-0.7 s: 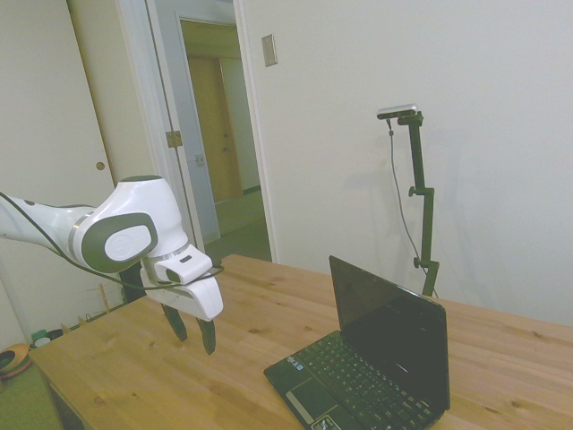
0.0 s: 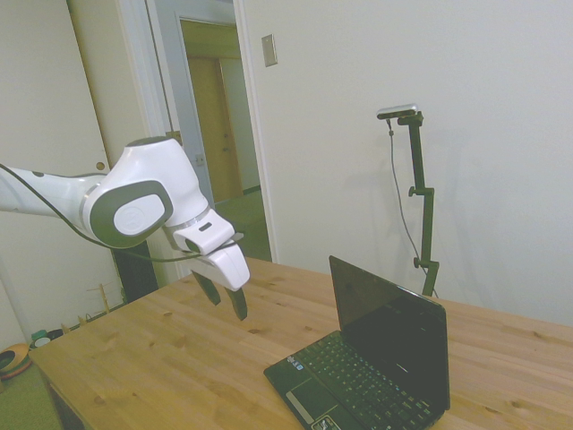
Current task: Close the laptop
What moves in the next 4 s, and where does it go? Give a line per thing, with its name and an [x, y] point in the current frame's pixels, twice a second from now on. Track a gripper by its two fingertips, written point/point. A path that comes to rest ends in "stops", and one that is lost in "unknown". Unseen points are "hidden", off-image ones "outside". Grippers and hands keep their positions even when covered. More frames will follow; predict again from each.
black laptop: [369, 363] [369, 363] [369, 363] [369, 363] [369, 363] [367, 363] [365, 364] [360, 369] [351, 385]
gripper: [241, 313]/[217, 300] [283, 242]/[258, 229] [345, 216]/[319, 203] [374, 243]/[349, 228] [375, 261]/[351, 245] [374, 259]/[357, 247] [367, 252]/[362, 249] [333, 283]/[333, 283] [311, 345]/[311, 345]

